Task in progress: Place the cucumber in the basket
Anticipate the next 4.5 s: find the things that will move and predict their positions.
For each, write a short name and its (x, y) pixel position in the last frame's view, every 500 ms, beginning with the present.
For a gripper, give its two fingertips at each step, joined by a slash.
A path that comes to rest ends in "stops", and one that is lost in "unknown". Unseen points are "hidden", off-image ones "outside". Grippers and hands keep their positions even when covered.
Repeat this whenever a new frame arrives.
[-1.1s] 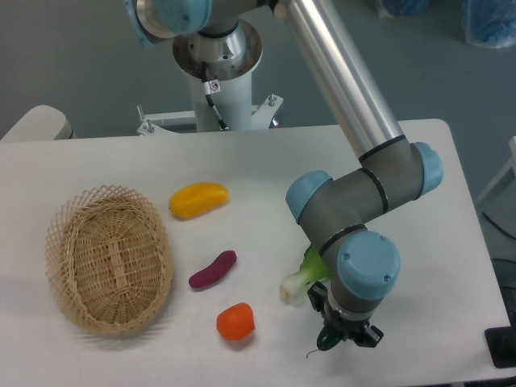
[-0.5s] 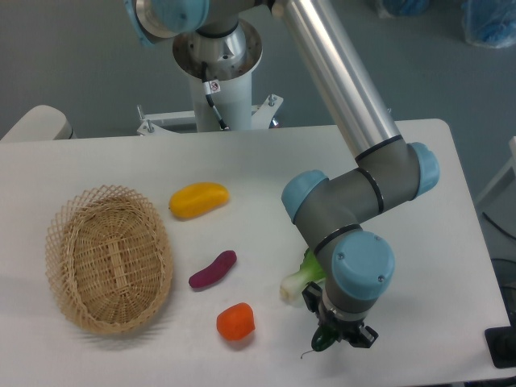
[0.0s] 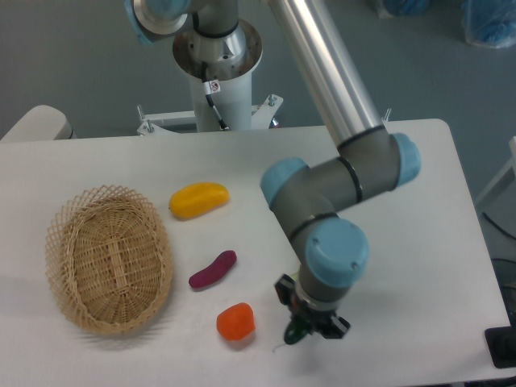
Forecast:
dark green cucumber: (310, 306) (237, 272) (161, 248) (123, 246) (118, 253) (119, 264) stops
gripper: (312, 333)/(298, 322) (230, 291)/(217, 280) (153, 267)/(140, 256) (115, 264)/(104, 253) (116, 276)/(96, 257) (131, 287)/(100, 259) (203, 305)/(168, 276) (301, 312)/(265, 281) (354, 331)/(318, 296) (384, 332)/(350, 295)

